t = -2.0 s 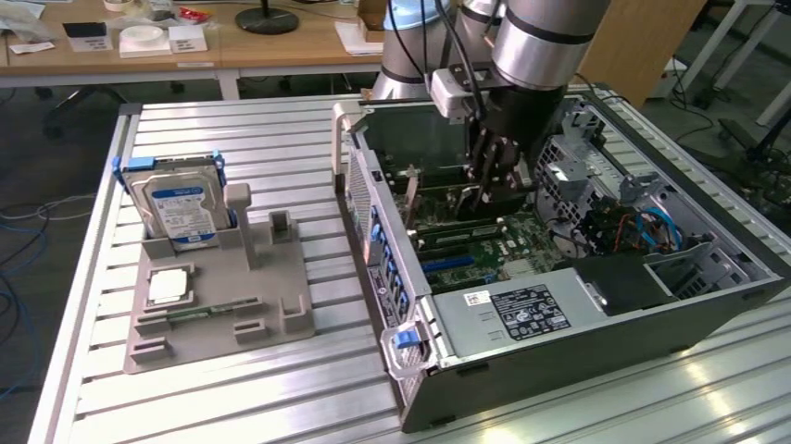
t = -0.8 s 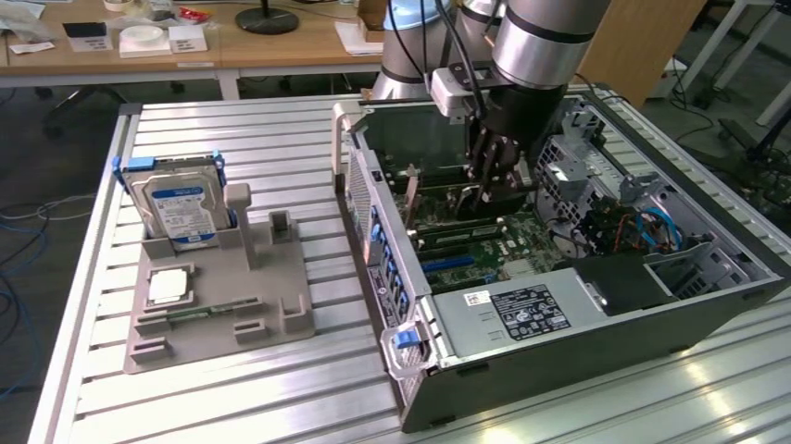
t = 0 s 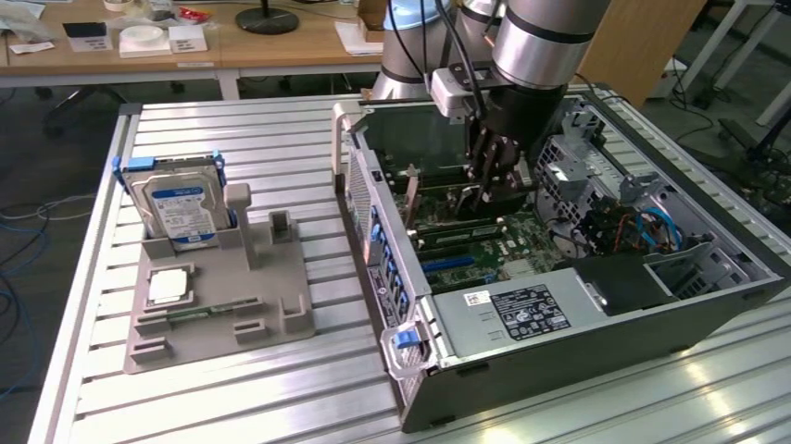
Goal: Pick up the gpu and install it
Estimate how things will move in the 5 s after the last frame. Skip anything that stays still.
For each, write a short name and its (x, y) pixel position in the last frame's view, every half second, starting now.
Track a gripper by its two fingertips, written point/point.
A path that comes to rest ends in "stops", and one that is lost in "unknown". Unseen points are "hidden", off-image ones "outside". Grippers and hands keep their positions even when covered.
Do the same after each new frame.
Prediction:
graphics card: (467, 203) (467, 203) (467, 203) (471, 202) (470, 206) (469, 209) (468, 212) (468, 216) (466, 220) (465, 225) (464, 228)
gripper: (474, 198)/(479, 208) (474, 198)/(479, 208) (474, 198)/(479, 208) (478, 197)/(483, 208) (478, 201)/(483, 211) (476, 205)/(482, 215) (475, 208)/(480, 218) (474, 211)/(479, 221) (473, 215)/(478, 225) (472, 220)/(477, 231) (470, 223)/(476, 234)

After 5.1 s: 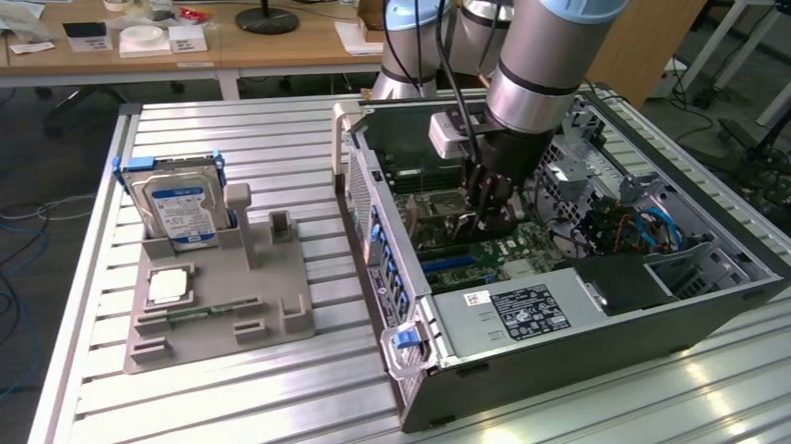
graphics card: (463, 228) (462, 230) (460, 233) (459, 235) (458, 238) (457, 240) (455, 243) stops
gripper: (470, 224)/(476, 234) (469, 226)/(475, 236) (468, 228)/(473, 239) (466, 230)/(471, 241) (464, 232)/(469, 243) (463, 235)/(468, 246) (460, 238)/(465, 248) stops

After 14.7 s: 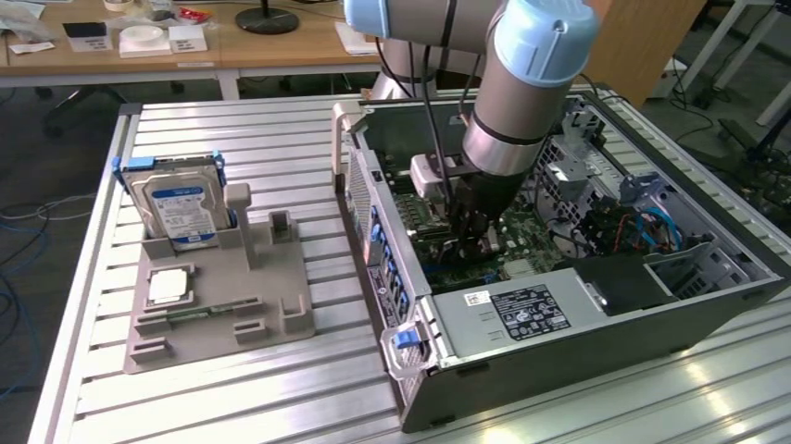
gripper: (454, 251)/(458, 261) (453, 252)/(458, 262) (453, 252)/(458, 262) (453, 252)/(458, 262) (453, 252)/(458, 262) (452, 250)/(459, 264) (453, 247)/(459, 261) (456, 238)/(463, 252) (460, 228)/(466, 242) (461, 227)/(467, 239) (463, 232)/(464, 234)

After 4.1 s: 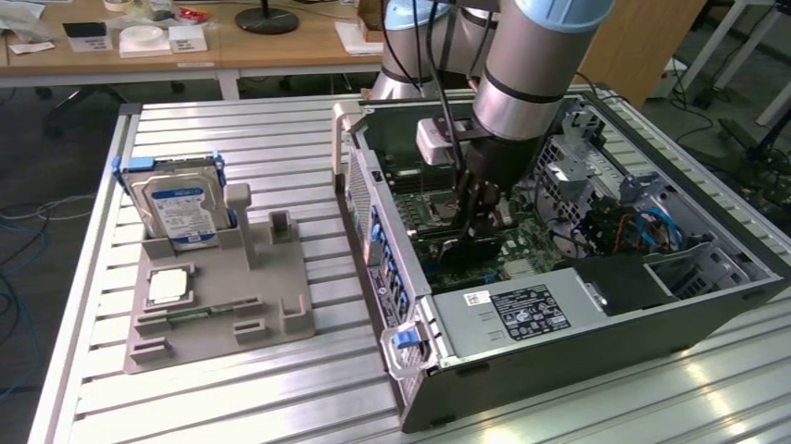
gripper: (460, 226)/(467, 240) (462, 229)/(466, 237) (464, 233)/(464, 233) (464, 233)/(464, 233) (464, 233)/(464, 233) (462, 233)/(462, 233) (460, 233)/(460, 233) (456, 234)/(456, 234) (448, 236)/(449, 236) (443, 238)/(443, 238) (438, 240)/(438, 240)

